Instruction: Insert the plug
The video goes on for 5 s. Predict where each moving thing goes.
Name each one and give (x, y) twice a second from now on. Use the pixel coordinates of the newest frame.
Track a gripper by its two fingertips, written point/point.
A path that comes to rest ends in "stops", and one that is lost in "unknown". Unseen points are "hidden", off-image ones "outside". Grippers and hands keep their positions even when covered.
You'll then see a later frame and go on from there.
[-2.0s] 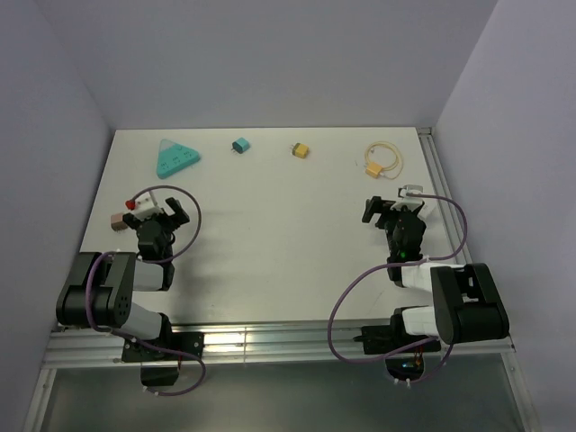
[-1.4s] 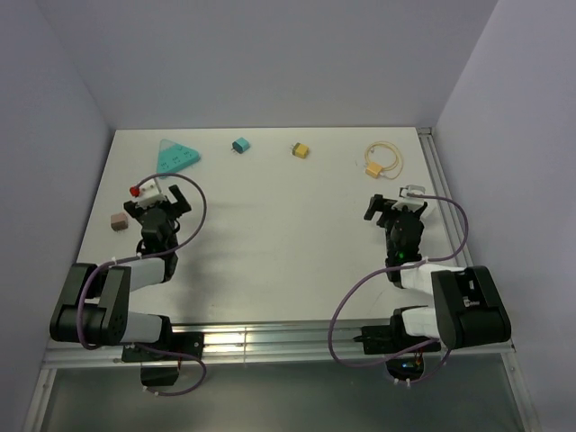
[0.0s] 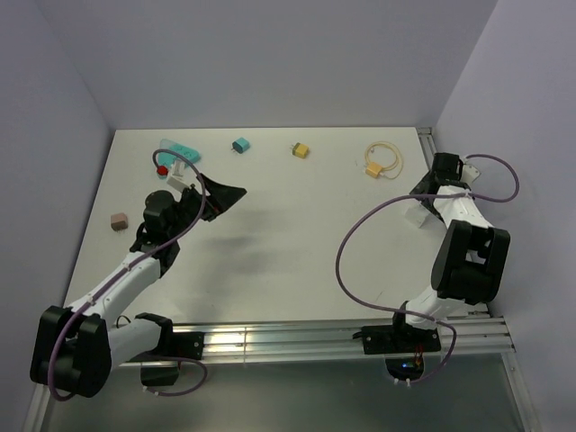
white cube socket: (419, 214) (417, 214) (407, 212) (365, 217) (316, 229) (296, 235) stops
robot's left gripper: (231, 198)/(244, 189) (236, 199)/(247, 191) (223, 191)/(235, 181) (220, 191)/(230, 184) (222, 209)/(233, 201) (227, 218)/(238, 210) (214, 222)/(227, 216) (223, 227)/(238, 222) (228, 222)/(243, 216) stops
robot's right gripper: (422, 200)/(444, 218) (412, 204)/(435, 220) (404, 205)/(420, 215) (357, 211)/(375, 214) (301, 231)/(320, 228) (284, 235)/(308, 231) (272, 176)/(302, 175) (295, 140)/(318, 148) (290, 145)/(310, 155) (290, 144)/(308, 154) (294, 147)/(310, 157)

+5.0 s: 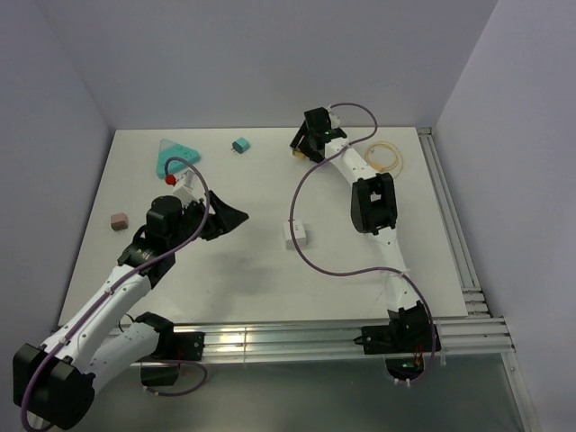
robot's left gripper: (232, 220)/(246, 215) (233, 219)/(248, 213) (234, 218)/(249, 212) (235, 217)/(250, 211) (235, 217)/(250, 211) (235, 216)/(250, 209) (250, 179)/(260, 173) (283, 149)/(290, 147) (276, 135)/(277, 134) (286, 141)/(286, 141) (292, 139)/(292, 139)
robot's right gripper: (294, 148)/(310, 158) (293, 148)/(307, 157) (297, 149)/(309, 157) (300, 153)/(310, 161) (303, 162)/(320, 171) (298, 141)/(316, 147) (311, 149)/(327, 155) (333, 159)/(348, 169) (331, 161)/(345, 170) stops

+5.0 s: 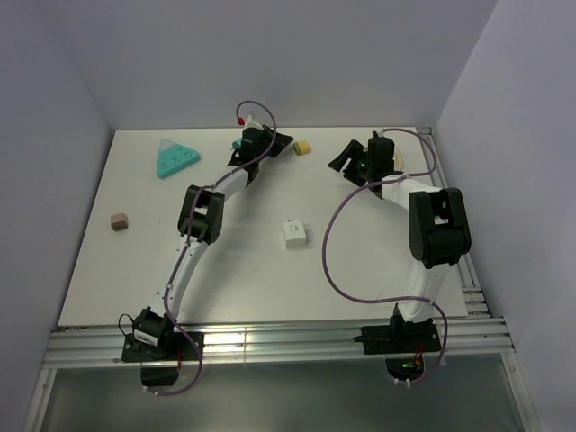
yellow plug adapter: (301, 148) (302, 148) (309, 151) (319, 155) (325, 157) (325, 157) (324, 157) (323, 157) (323, 160) (320, 174) (317, 191)
robot's left gripper: (292, 139)/(292, 139) (296, 140)/(296, 140) (300, 146)/(300, 146) (312, 154)/(312, 154) (317, 161)/(317, 161) (297, 162)/(301, 156) (289, 162)/(295, 156) (285, 151)/(291, 146) (278, 152)/(287, 144) (278, 173)/(295, 167) (289, 212)/(304, 214)
robot's right gripper: (330, 164)/(344, 174) (330, 164)/(345, 174) (330, 163)/(345, 173) (327, 149)/(343, 159) (326, 152)/(343, 161) (320, 150)/(339, 158) (312, 151)/(331, 156) (319, 155)/(332, 159) (316, 156)/(327, 160) (317, 165)/(327, 172) (313, 195)/(318, 204)

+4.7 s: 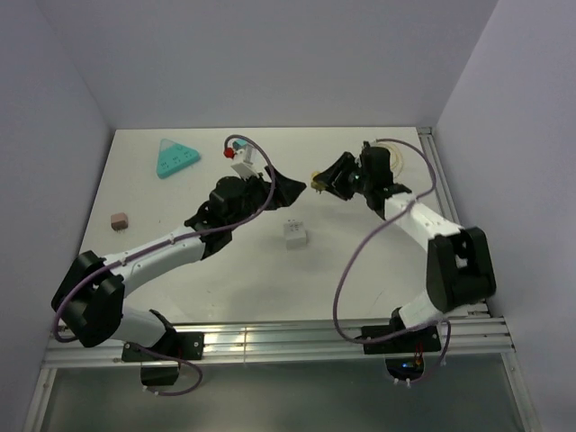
yellow plug adapter: (318, 182) (316, 195) (312, 207) (309, 212) (305, 213) (302, 223) (302, 251) (299, 267) (297, 266) (297, 252) (299, 229)
robot's left gripper: (286, 187)/(304, 185) (294, 217)/(310, 221) (300, 220)/(323, 226) (306, 219)/(317, 221) (304, 216)/(311, 218) (297, 225)/(302, 228) (298, 263)/(299, 269) (298, 270)/(297, 276) (297, 273)/(295, 279) (276, 247)/(291, 259) (245, 242)/(269, 240)
robot's right gripper: (315, 178)/(323, 186) (316, 194)/(320, 203) (313, 205)/(317, 214) (308, 212)/(312, 221) (305, 213)/(312, 223) (305, 217)/(324, 217) (307, 261)/(314, 249) (304, 275)/(306, 265) (300, 273)/(300, 269) (295, 245)/(300, 241) (299, 228)/(307, 227)

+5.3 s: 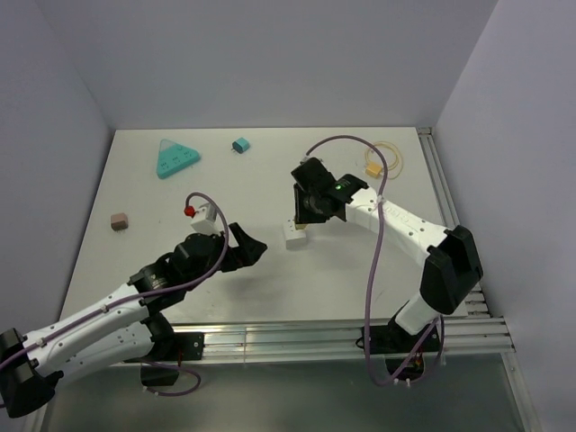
robot's right gripper: (298, 221)/(306, 220) (298, 225)/(306, 224) (295, 225)/(303, 225) (295, 223)/(303, 223) (296, 224)/(304, 223) (292, 221)/(300, 220) (289, 222)/(297, 220) (287, 219)/(295, 218) (282, 224)/(307, 218) (282, 243)/(308, 237) (278, 231)/(302, 228)

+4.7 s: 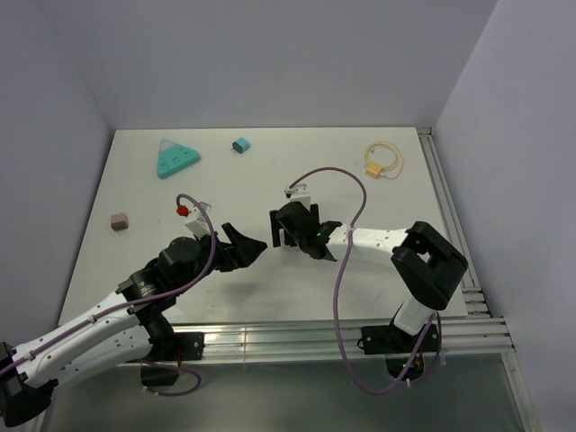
white cube socket: (289, 229) (290, 232) (291, 234) (290, 237) (290, 236) (291, 236) (290, 241) (289, 246) (290, 248) (291, 248) (294, 243)
robot's left gripper: (243, 247)/(265, 243) (244, 248)/(266, 244) (246, 249)/(268, 246) (251, 252)/(273, 248) (253, 251)/(275, 248) (255, 252)/(278, 249) (257, 242)/(282, 246) (262, 238)/(286, 252) (271, 244)/(293, 260) (283, 245)/(295, 254) (282, 239)/(298, 249)
robot's right gripper: (277, 233)/(303, 229) (279, 230)/(298, 228) (275, 233)/(291, 233) (282, 238)/(293, 242) (285, 235)/(296, 240) (289, 232)/(300, 238) (289, 235)/(298, 242) (290, 247)/(298, 253) (290, 249)/(298, 256) (291, 249)/(299, 255) (294, 247)/(307, 254)

